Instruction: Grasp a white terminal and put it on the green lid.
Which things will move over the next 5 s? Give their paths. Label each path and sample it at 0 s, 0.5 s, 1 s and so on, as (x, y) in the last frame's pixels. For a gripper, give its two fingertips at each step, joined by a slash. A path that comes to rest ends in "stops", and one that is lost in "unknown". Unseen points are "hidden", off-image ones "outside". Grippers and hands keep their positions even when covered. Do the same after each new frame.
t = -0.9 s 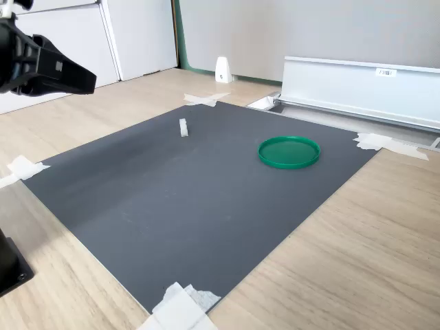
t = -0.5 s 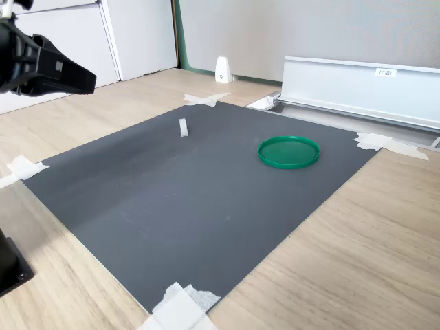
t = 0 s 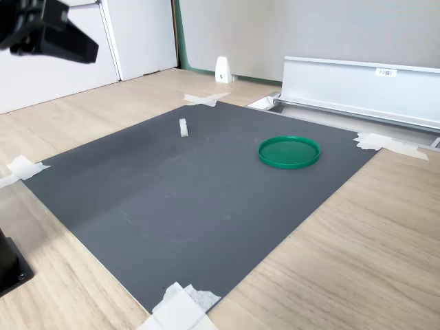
gripper: (93, 50)/(93, 50) (76, 47)/(80, 47) outside (121, 42)/(169, 41) (137, 96)/(180, 92) (143, 116)/(184, 110) (143, 116)/(184, 110) (155, 106)/(195, 100) (163, 118)/(201, 112) (167, 124)/(203, 118) (170, 130)/(199, 126)

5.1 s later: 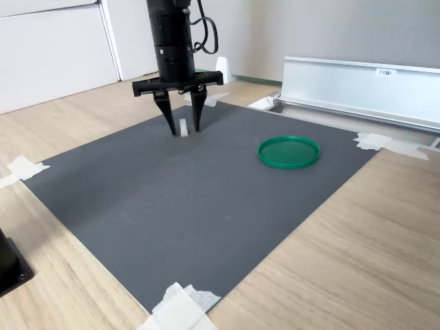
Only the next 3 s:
white terminal block: (184, 128) (194, 98) (279, 95) (293, 128) (292, 148) stops
gripper: (175, 130)/(195, 126) (196, 93)/(202, 92) (283, 89)/(291, 87) (289, 135)/(298, 134) (272, 131)/(313, 126) outside outside

